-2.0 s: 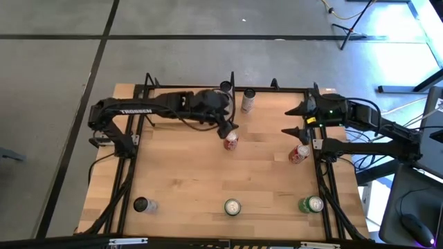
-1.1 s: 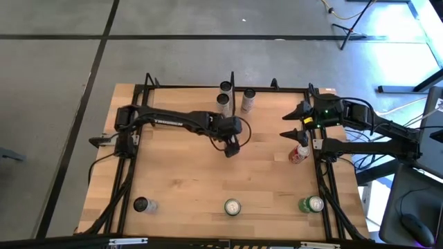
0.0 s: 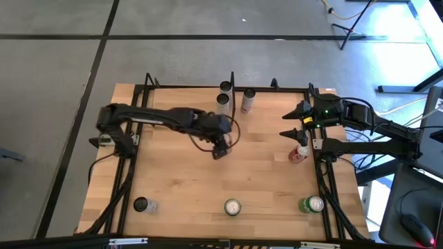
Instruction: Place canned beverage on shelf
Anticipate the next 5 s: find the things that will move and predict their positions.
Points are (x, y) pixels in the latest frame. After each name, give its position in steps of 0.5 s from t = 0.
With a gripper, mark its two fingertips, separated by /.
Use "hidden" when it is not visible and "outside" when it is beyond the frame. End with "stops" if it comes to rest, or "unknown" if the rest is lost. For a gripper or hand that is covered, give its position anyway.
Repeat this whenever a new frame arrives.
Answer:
red soda can: (225, 140) (209, 130) (193, 120) (188, 110) (198, 101) (203, 99) (207, 98) (210, 98) (210, 98) hidden hidden
robot's left gripper: (224, 133)/(227, 144) (191, 119)/(196, 129) (182, 104)/(188, 113) (182, 96)/(188, 105) (196, 88)/(200, 96) (207, 88)/(210, 97) (210, 88)/(211, 97) (210, 87)/(212, 101) (210, 75)/(214, 89) (214, 97)/(216, 113) (219, 130)/(221, 146)
robot's right gripper: (280, 133)/(282, 119) (279, 133)/(282, 119) (278, 133)/(281, 119) (278, 133)/(281, 119) (278, 131)/(282, 118) (277, 132)/(281, 118) (276, 133)/(280, 119) (276, 133)/(280, 119) (276, 133)/(280, 119) (289, 141)/(292, 129) (301, 149)/(310, 140)

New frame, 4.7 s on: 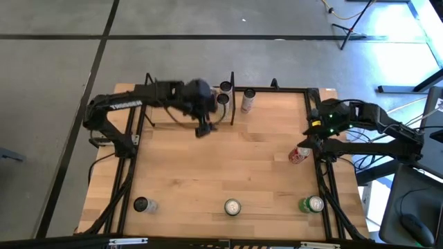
red soda can: (299, 154) (299, 154) (299, 154) (299, 154) (267, 148) (239, 145) (238, 148) (236, 149) stops
robot's left gripper: (215, 114)/(217, 129) (219, 133)/(222, 150) (218, 133)/(222, 150) (217, 133)/(220, 151) (200, 129)/(199, 147) (185, 126)/(186, 143) (186, 127)/(186, 143) (186, 127)/(186, 144) (186, 127)/(186, 144) (192, 127)/(194, 143) (220, 126)/(222, 142)
robot's right gripper: (297, 145)/(303, 135) (300, 150)/(310, 141) (298, 157)/(308, 146) (300, 158)/(305, 149) (271, 151)/(275, 142) (244, 148)/(247, 138) (241, 150)/(245, 141) (238, 151)/(242, 142) (233, 154)/(239, 140) (240, 152)/(242, 135) (260, 149)/(259, 128)

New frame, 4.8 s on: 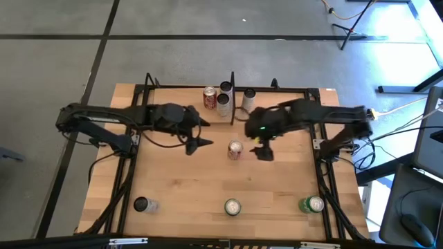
red soda can: (235, 150) (235, 150) (235, 150) (232, 148) (228, 145) (223, 137) (215, 125) (208, 112) stops
robot's left gripper: (210, 126)/(213, 142) (228, 128)/(230, 144) (236, 135)/(238, 151) (236, 140)/(238, 155) (236, 141)/(238, 152) (212, 121)/(215, 132) (203, 102)/(208, 111) (204, 98)/(209, 106) (207, 99)/(213, 107) (206, 97)/(213, 108) (200, 88)/(206, 99)
robot's right gripper: (251, 150)/(250, 130) (270, 146)/(270, 124) (275, 147)/(279, 126) (276, 149)/(280, 128) (275, 148)/(279, 127) (274, 142)/(280, 121) (273, 139)/(280, 119) (273, 139)/(280, 118) (273, 138)/(280, 118) (273, 138)/(280, 118) (269, 142)/(276, 122)

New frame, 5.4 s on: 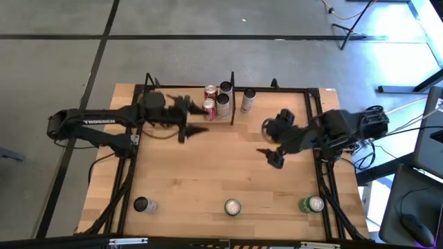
green soda can: (233, 207) (233, 207) (233, 207) (233, 207) (233, 207) (233, 205) (229, 186) (204, 145) (190, 111) (192, 101) (194, 100)
robot's left gripper: (210, 114)/(209, 128) (217, 149)/(214, 167) (227, 173)/(225, 192) (230, 190)/(227, 207) (235, 199)/(230, 216) (237, 197)/(233, 212) (236, 185)/(235, 198) (205, 135)/(207, 148) (186, 100)/(188, 111) (193, 90)/(195, 99) (194, 90)/(196, 98)
robot's right gripper: (258, 150)/(264, 130) (270, 175)/(271, 151) (281, 194)/(279, 169) (281, 204)/(281, 182) (277, 208)/(278, 187) (277, 208)/(278, 187) (277, 207)/(278, 186) (272, 174)/(276, 154) (263, 143)/(271, 127) (257, 139)/(266, 124) (256, 140)/(266, 125)

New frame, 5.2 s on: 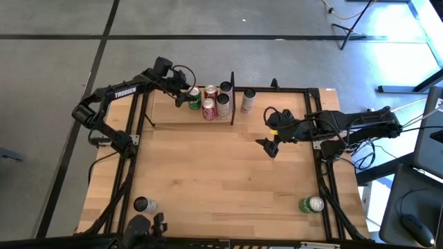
green soda can: (311, 205) (311, 205) (311, 205) (311, 205) (311, 205) (311, 205) (311, 205) (310, 205) (299, 200) (271, 172) (246, 151)
robot's left gripper: (195, 91)/(196, 98) (194, 85)/(196, 97) (204, 92)/(201, 107) (215, 111)/(214, 127) (218, 120)/(218, 137) (219, 124)/(219, 141) (220, 126)/(221, 142) (220, 126)/(221, 142) (220, 133)/(218, 149) (214, 153)/(212, 169) (208, 163)/(208, 179)
robot's right gripper: (256, 140)/(266, 125) (257, 140)/(266, 125) (263, 148)/(269, 132) (279, 169)/(285, 151) (299, 182)/(308, 167) (312, 200)/(324, 186) (312, 210)/(326, 197) (307, 214)/(318, 201) (304, 206)/(308, 194) (274, 170)/(275, 158) (253, 158)/(252, 146)

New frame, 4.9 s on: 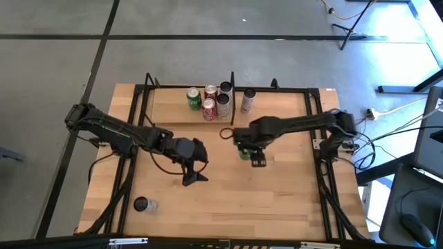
green soda can: (246, 151) (244, 154) (242, 156) (242, 156) (242, 156) (242, 156) (241, 154) (237, 151) (215, 141) (190, 127) (181, 120)
robot's left gripper: (208, 163)/(208, 179) (209, 165)/(208, 181) (210, 162)/(210, 179) (221, 148)/(225, 164) (236, 143)/(240, 159) (242, 144)/(244, 159) (242, 145)/(246, 159) (242, 145)/(246, 155) (214, 136)/(220, 147) (183, 120)/(192, 129) (180, 113)/(189, 120)
robot's right gripper: (255, 157)/(254, 145) (249, 161)/(248, 150) (248, 163)/(247, 148) (260, 160)/(260, 145) (274, 170)/(277, 156) (275, 173)/(279, 159) (275, 172)/(279, 158) (275, 171)/(279, 157) (273, 168)/(278, 154) stops

